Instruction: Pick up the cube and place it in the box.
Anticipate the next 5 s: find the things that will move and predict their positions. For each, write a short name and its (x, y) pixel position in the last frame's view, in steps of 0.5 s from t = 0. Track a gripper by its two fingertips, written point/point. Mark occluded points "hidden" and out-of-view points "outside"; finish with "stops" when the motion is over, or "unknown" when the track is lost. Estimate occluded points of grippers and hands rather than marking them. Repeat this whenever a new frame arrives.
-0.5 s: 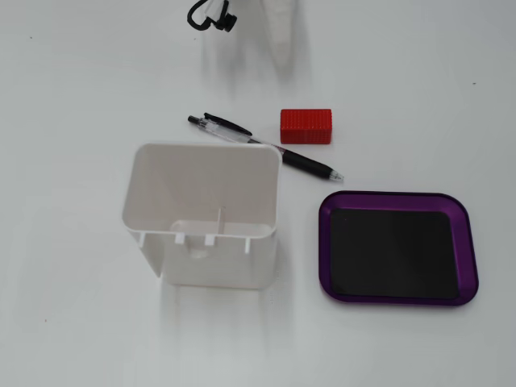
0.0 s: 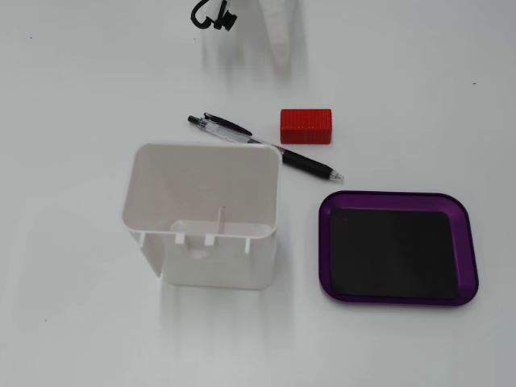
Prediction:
red rectangular block: (306, 127) (306, 127) (306, 127) (304, 122) (303, 117) (313, 110) (380, 93) (482, 116) (484, 170) (446, 204) (434, 257)
white robot gripper: (280, 66)/(281, 63) (299, 81)/(301, 87) (318, 96)/(321, 112) (310, 102)/(312, 119) (302, 109)/(302, 126) (307, 110)/(308, 128) (367, 94)/(379, 111) (462, 112)/(494, 132) (465, 167)/(494, 187) (428, 198)/(452, 220) (418, 204)/(444, 227)

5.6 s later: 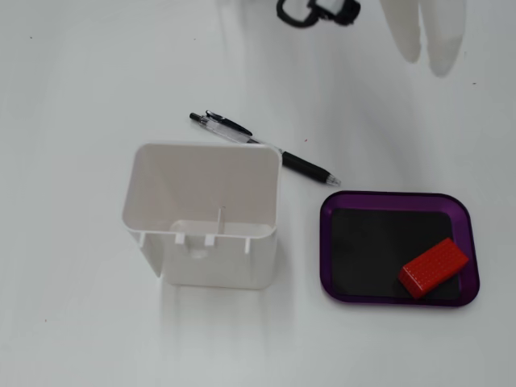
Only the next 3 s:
white robot gripper: (412, 60)/(440, 75) outside outside (268, 73)/(269, 70) (268, 66)/(269, 63) stops

